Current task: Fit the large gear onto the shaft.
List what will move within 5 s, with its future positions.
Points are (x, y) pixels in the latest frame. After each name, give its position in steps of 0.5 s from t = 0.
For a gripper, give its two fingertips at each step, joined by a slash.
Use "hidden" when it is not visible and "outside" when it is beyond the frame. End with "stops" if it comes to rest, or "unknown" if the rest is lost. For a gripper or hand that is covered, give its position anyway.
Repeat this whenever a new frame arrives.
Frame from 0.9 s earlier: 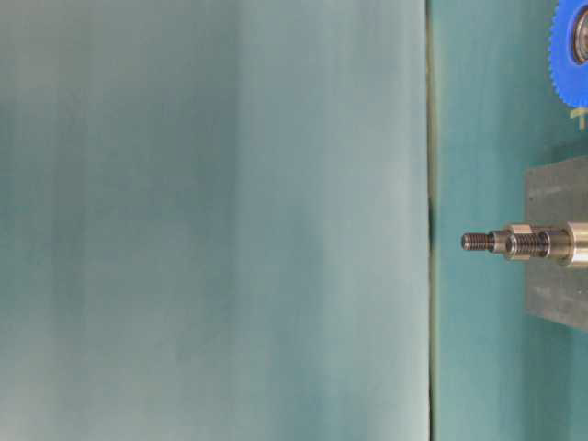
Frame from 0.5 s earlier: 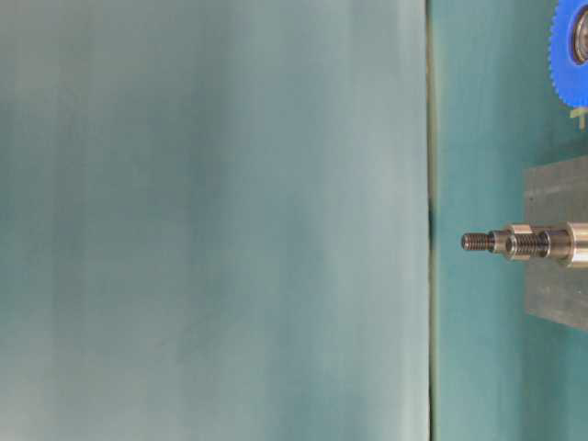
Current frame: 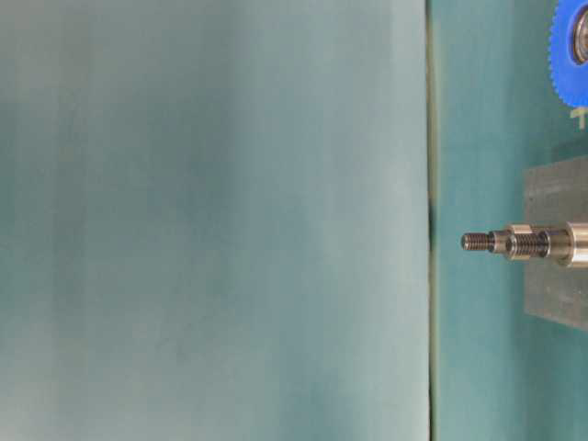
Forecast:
large blue gear: (586, 38) (586, 38) (586, 38) (586, 38) (586, 38) (586, 38) (586, 38) (586, 38) (586, 38) (487, 93) (446, 194)
black gripper: outside (462, 4)/(456, 0) (564, 20)/(557, 16) (586, 39)/(580, 33) (586, 40)/(583, 35) (586, 37)/(585, 36) (586, 33)/(586, 36) (586, 30)/(586, 37) (586, 34)/(586, 38) (476, 91)/(474, 90) (433, 193)/(429, 187)

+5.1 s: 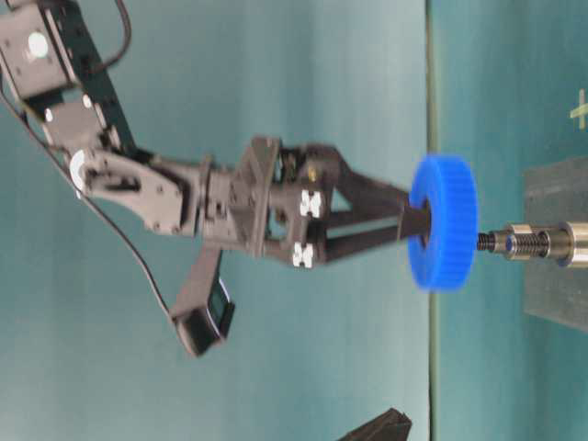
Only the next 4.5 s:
large blue gear: (443, 222) (466, 241) (471, 243) (490, 242) stops
black gripper: (431, 221)/(427, 215) (454, 239)/(448, 231) (457, 240)/(448, 230) (467, 239)/(450, 220) (476, 240)/(458, 221) (496, 242)/(479, 227) (472, 261)/(452, 243) (450, 261)/(436, 244) (374, 223)/(368, 210) (390, 148)/(386, 145)

